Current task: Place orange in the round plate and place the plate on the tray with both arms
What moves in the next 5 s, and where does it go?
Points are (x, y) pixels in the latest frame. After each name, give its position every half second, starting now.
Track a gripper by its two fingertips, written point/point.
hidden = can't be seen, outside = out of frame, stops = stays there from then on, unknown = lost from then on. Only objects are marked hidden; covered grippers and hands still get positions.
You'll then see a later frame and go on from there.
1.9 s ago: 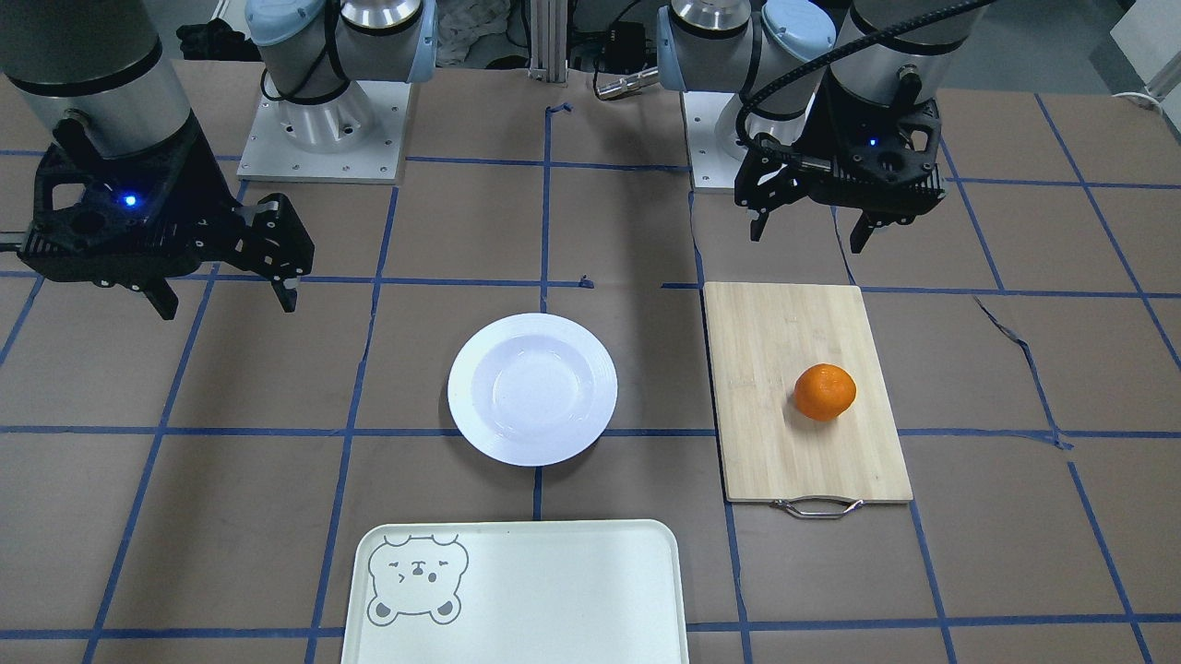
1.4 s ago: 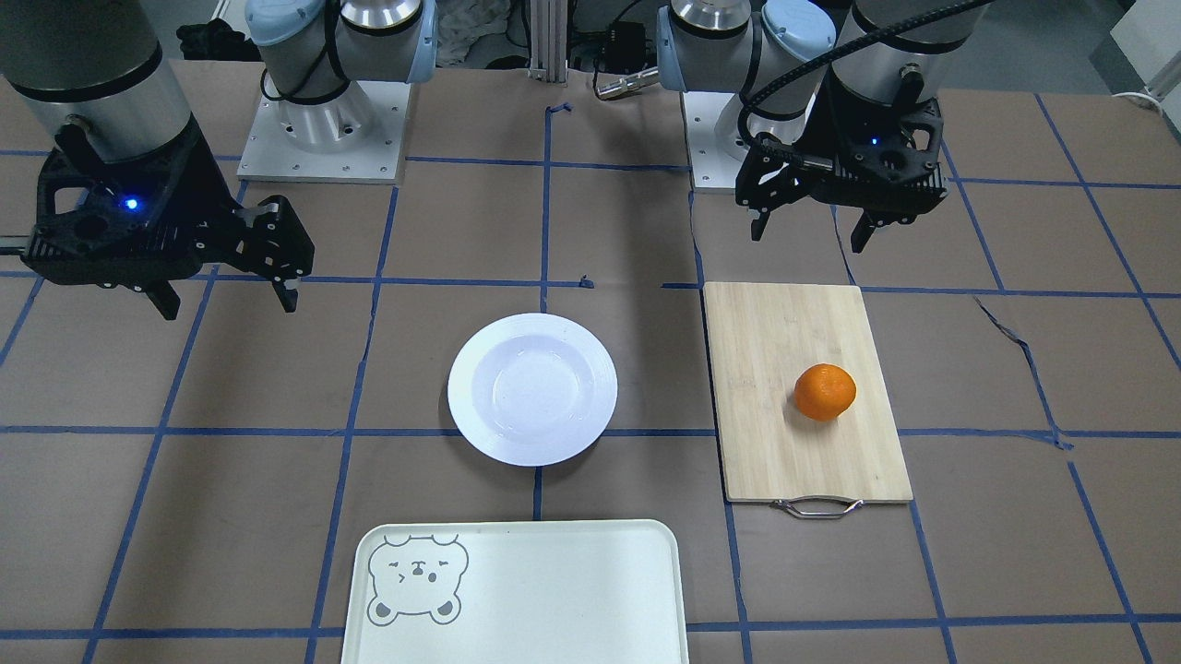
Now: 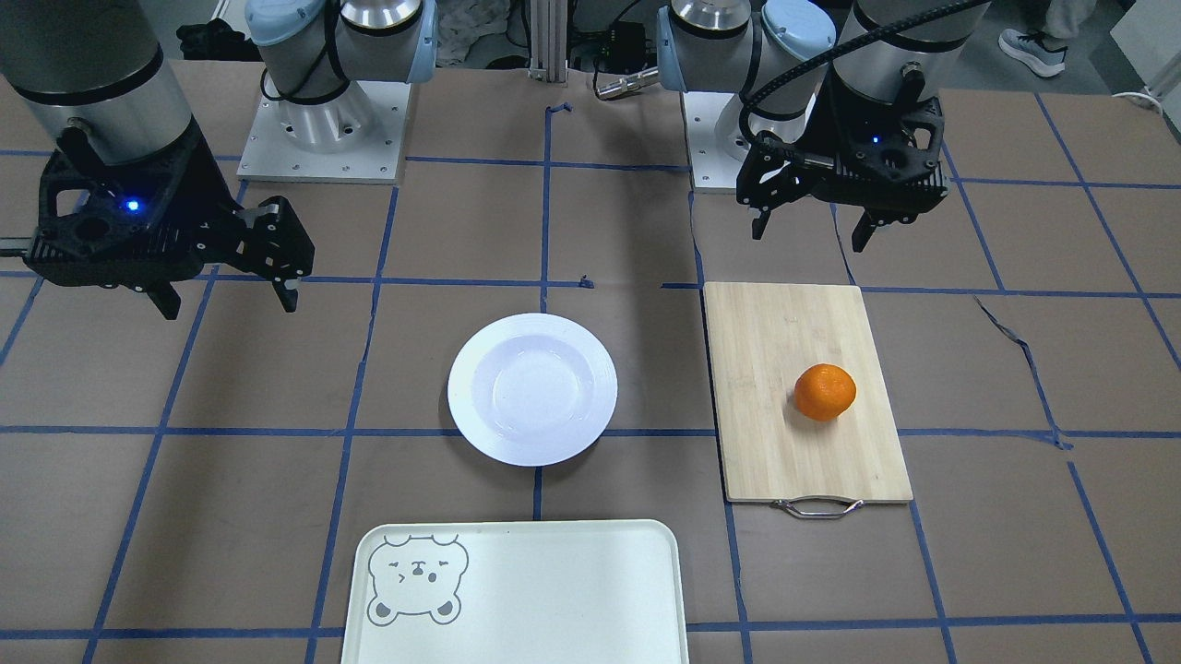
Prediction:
orange: (825, 391) (825, 391) (825, 391) (825, 391) (823, 393) (820, 395) (810, 397) (758, 392) (652, 376) (546, 360) (532, 363)
robot's left gripper: (851, 244)/(760, 233) (854, 249)/(763, 238) (856, 292)/(776, 286) (843, 351)/(772, 345) (857, 377)/(791, 370) (852, 394)/(790, 385) (847, 402)/(796, 393) (783, 393)/(729, 388) (646, 362)/(593, 363) (560, 358)/(509, 363) (566, 368)/(506, 373)

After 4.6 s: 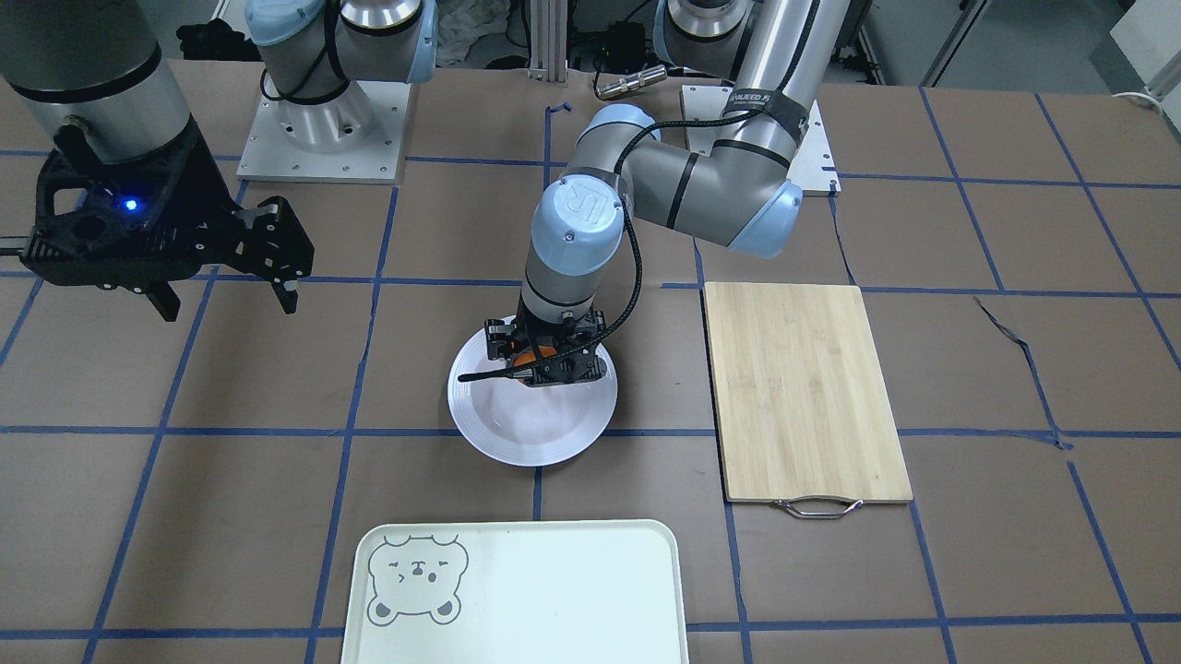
robot's left gripper: (558, 359)/(507, 365) (573, 369)/(508, 374) (649, 351)/(578, 353) (727, 276)/(645, 276) (744, 239)/(656, 237) (761, 240)/(672, 235) (773, 242)/(684, 237) stops
robot's right gripper: (291, 302)/(183, 307) (291, 302)/(182, 307) (291, 302)/(183, 308) (294, 305)/(188, 311) (352, 336)/(262, 347) (418, 361)/(351, 368) (473, 368)/(419, 376) (494, 368)/(441, 376) (495, 366)/(443, 373) (495, 367)/(447, 373) (494, 371)/(456, 376)

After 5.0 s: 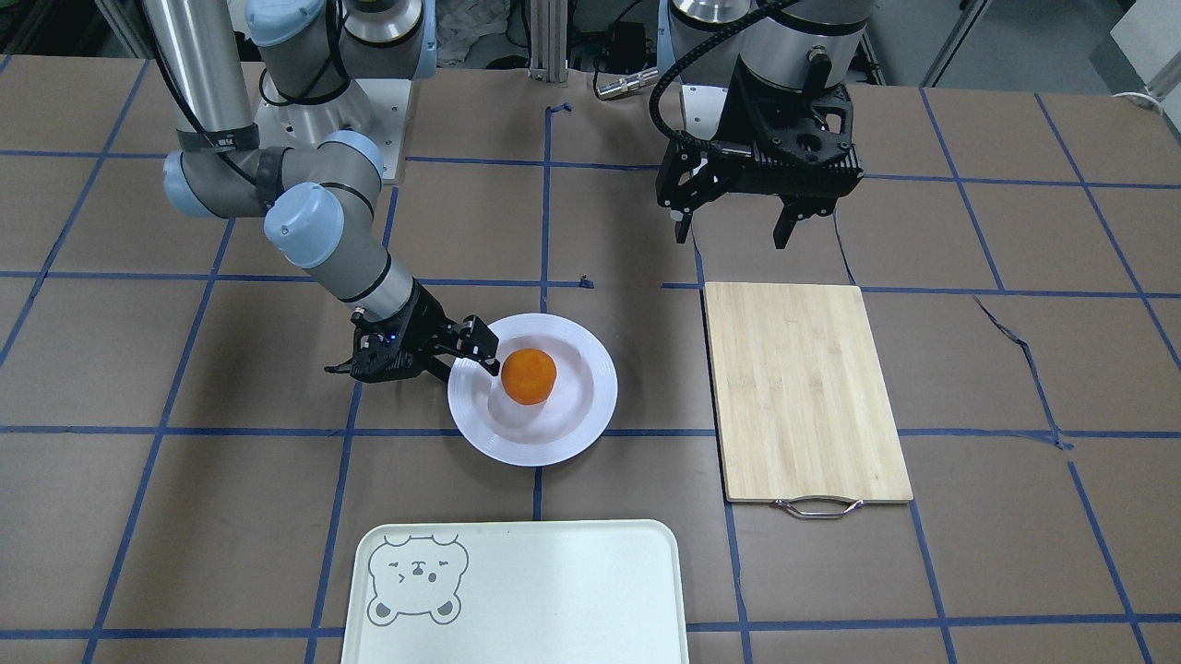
orange: (528, 374) (526, 373) (524, 371) (526, 371) (529, 372) (531, 379) (530, 399) (530, 479) (530, 592) (530, 600) (530, 606)
white round plate: (531, 389) (530, 388) (528, 386) (529, 386) (530, 386) (532, 392) (534, 414) (534, 488) (533, 590) (533, 597) (533, 601)
robot's right gripper: (495, 371)/(456, 376) (492, 372)/(468, 375) (486, 373)/(478, 374) (484, 374)/(478, 374) (485, 373)/(481, 374) (488, 372)/(485, 372) (492, 382)/(489, 382) (480, 483)/(476, 483) (478, 586)/(474, 585) (480, 594)/(476, 593) (465, 600)/(446, 595)

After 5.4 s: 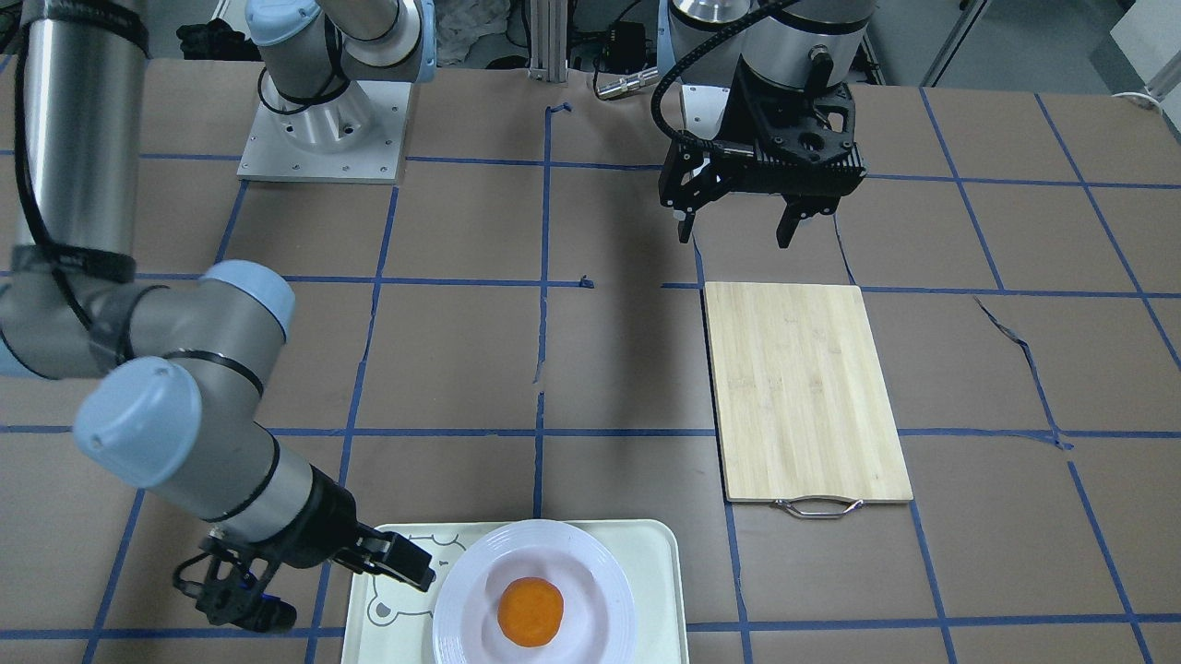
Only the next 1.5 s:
robot's right gripper: (419, 567)/(360, 550) (326, 383)/(241, 369) (293, 255)/(192, 249) (288, 253)/(183, 247)

